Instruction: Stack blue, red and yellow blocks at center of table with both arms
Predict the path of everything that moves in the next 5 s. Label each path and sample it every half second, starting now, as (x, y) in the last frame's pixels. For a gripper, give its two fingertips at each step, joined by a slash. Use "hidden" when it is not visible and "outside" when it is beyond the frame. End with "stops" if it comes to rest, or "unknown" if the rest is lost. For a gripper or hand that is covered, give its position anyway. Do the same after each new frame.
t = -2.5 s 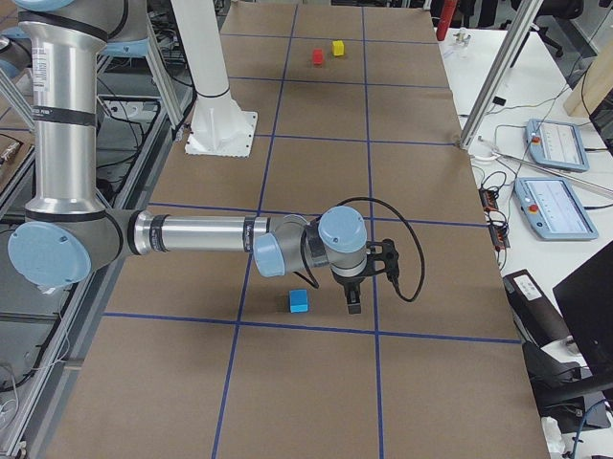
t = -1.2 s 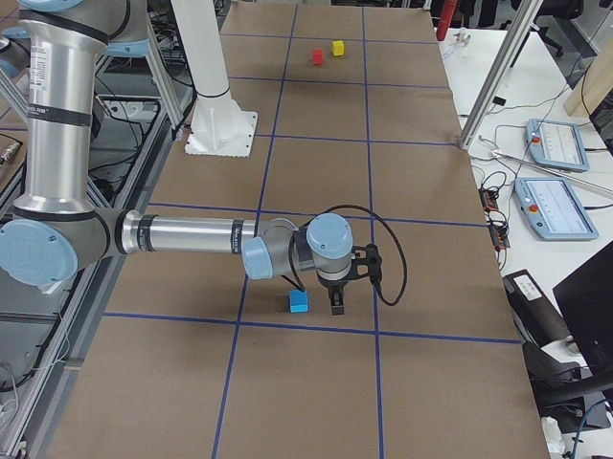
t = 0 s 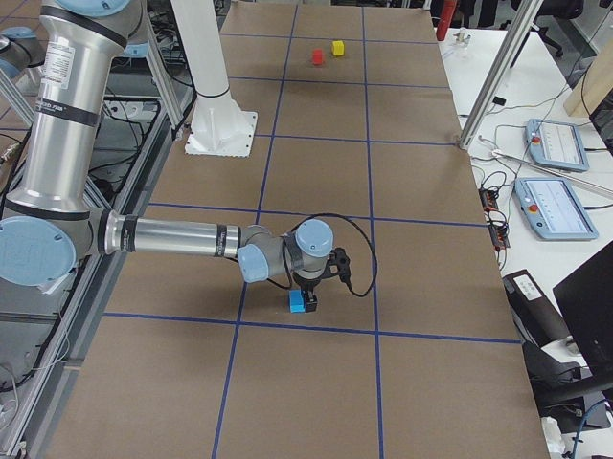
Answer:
blue block: (299, 301) (299, 301) (299, 302) (300, 303) (310, 283) (328, 230) (337, 162) (343, 133) (346, 125) (345, 128) (344, 132)
robot's right gripper: (300, 277)/(306, 305) (296, 284)/(299, 312) (294, 288)/(297, 316) (294, 291)/(297, 314) (305, 273)/(306, 289) (331, 226)/(331, 240) (340, 156)/(338, 167) (343, 120)/(341, 130) (344, 124)/(342, 133) (341, 129)/(341, 137) (340, 131)/(339, 139)

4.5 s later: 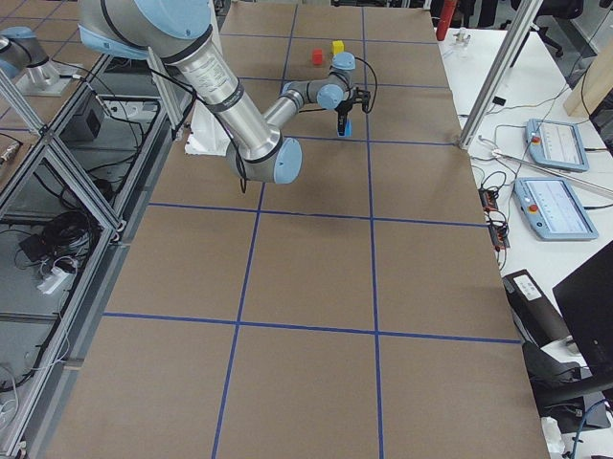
red block: (317, 57) (317, 57) (317, 57) (317, 57) (317, 57) (317, 57) (318, 57) (318, 57) (321, 63) (326, 77) (332, 92)
robot's left gripper: outside/(337, 4) outside/(337, 4) outside/(337, 4) outside/(337, 4) (337, 16)/(336, 25) (325, 40)/(325, 50) (320, 48)/(320, 57) (317, 53)/(318, 59) (321, 56)/(322, 60) (333, 72)/(334, 77) (334, 94)/(334, 100)
robot's right gripper: (341, 129)/(341, 137) (340, 131)/(339, 139) (339, 133)/(339, 141) (340, 125)/(339, 140) (343, 124)/(342, 140) (340, 140)/(340, 159) (339, 145)/(339, 164) (339, 146)/(338, 165) (340, 147)/(340, 166) (346, 170)/(346, 190) (349, 192)/(351, 213)

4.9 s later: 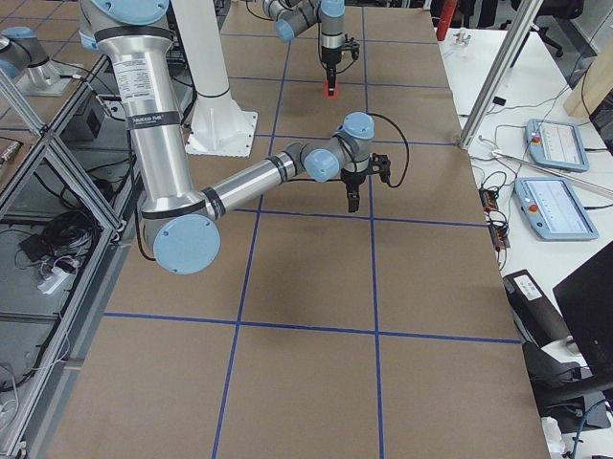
red block: (330, 89) (337, 103) (344, 117) (345, 122) stops
robot's left gripper: (331, 88)/(332, 95) (344, 110)/(342, 118) (346, 116)/(344, 124) (347, 119)/(345, 127) stops

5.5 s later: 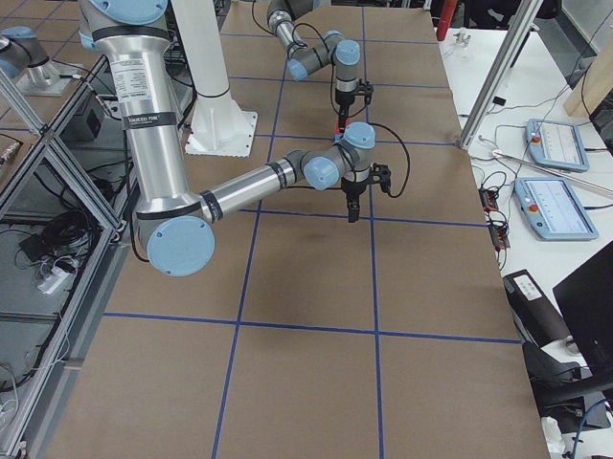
yellow block: hidden hidden (338, 48) (338, 48) (338, 48) (338, 48) (338, 48) (338, 48) (340, 53) (341, 59) (343, 65)
robot's left gripper: (345, 117)/(342, 130) (347, 102)/(344, 115) (345, 58)/(341, 69) (343, 35)/(340, 43) (339, 35)/(338, 43) (338, 36)/(338, 45) (338, 38)/(339, 46) (338, 39)/(340, 48) (338, 42)/(339, 50) (339, 50)/(340, 54) (342, 64)/(343, 69)

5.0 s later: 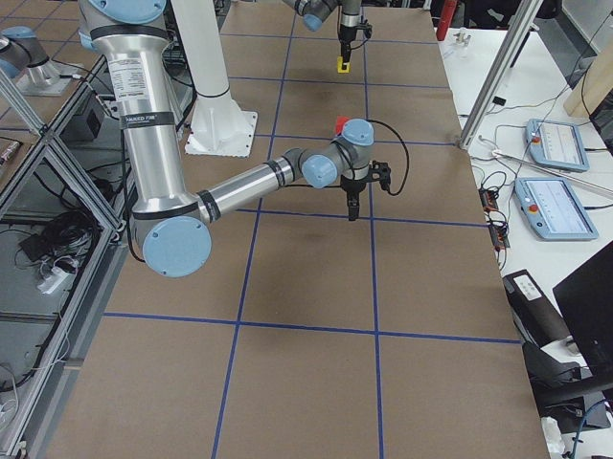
yellow block: (343, 65) (331, 90) (338, 107) (342, 112) (344, 114) stops
robot's left gripper: (341, 67)/(343, 72) (331, 93)/(331, 99) (342, 107)/(340, 114) (345, 109)/(344, 117) stops
robot's right gripper: (350, 197)/(352, 219) (350, 205)/(351, 227) (351, 224)/(351, 248) (350, 233)/(349, 258) stops

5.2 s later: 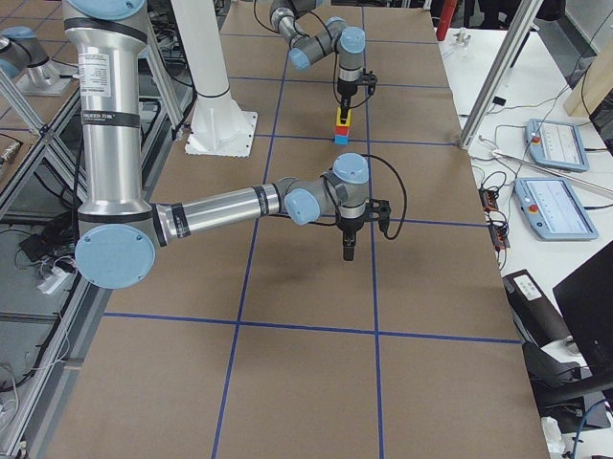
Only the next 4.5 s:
robot's left gripper: (345, 111)/(344, 121) (345, 103)/(343, 117) (335, 60)/(332, 72) (353, 11)/(347, 22) outside outside outside stops
robot's right gripper: (350, 234)/(349, 258) (350, 234)/(349, 258) (356, 239)/(355, 266) (362, 228)/(359, 258) (354, 236)/(350, 267) (352, 246)/(350, 276) (358, 246)/(355, 276) (359, 255)/(356, 286) (358, 251)/(355, 282) (357, 251)/(354, 281)

